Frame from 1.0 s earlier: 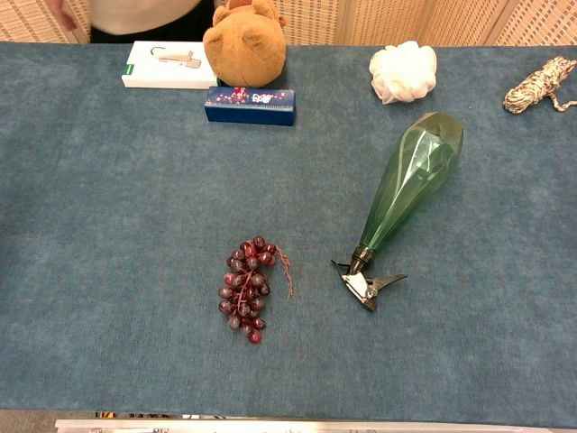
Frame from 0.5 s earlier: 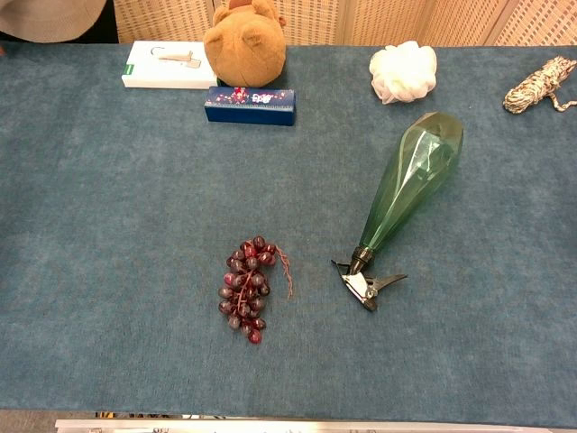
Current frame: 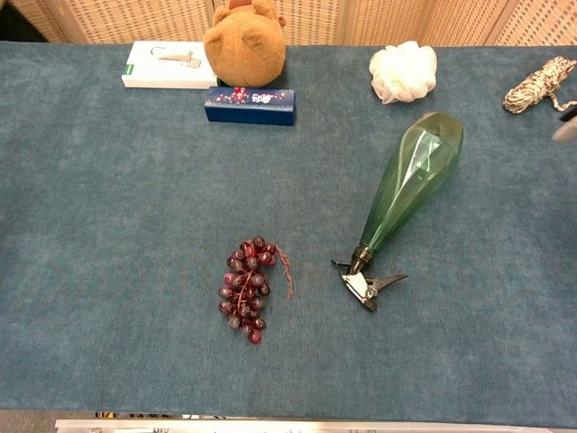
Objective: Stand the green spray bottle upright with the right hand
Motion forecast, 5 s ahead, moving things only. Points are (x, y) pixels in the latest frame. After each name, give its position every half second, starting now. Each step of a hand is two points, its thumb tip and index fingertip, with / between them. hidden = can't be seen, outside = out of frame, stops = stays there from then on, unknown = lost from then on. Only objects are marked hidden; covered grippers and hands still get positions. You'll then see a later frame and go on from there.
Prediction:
green spray bottle: (403, 194) (403, 194) (403, 194) (403, 194) (403, 194) (403, 194) (398, 191) (392, 187) (391, 163) (406, 123) (426, 123)
white and black robot hand: (575, 206)/(554, 138) (528, 196)/(476, 128) (460, 192)/(401, 143) (438, 197)/(379, 156) (429, 202)/(371, 166) (427, 209)/(371, 175) (420, 205)/(370, 173) (416, 203)/(374, 165) (408, 186)/(381, 138) (406, 167)/(392, 115) (417, 168)/(406, 117)

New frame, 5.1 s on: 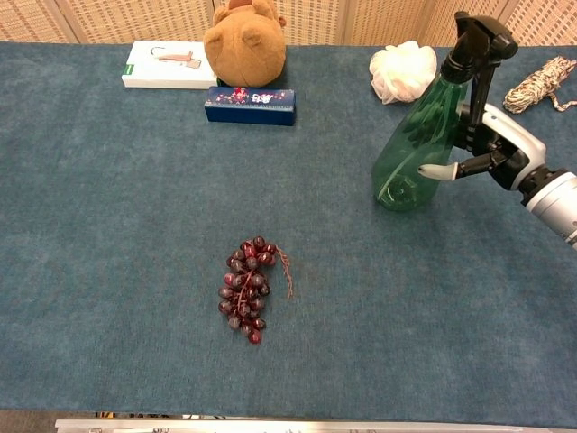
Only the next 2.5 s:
white and black robot hand: (419, 170)/(409, 119) (424, 172)/(415, 121) (424, 179)/(421, 99) (434, 177)/(432, 86) (478, 165)/(481, 59) outside

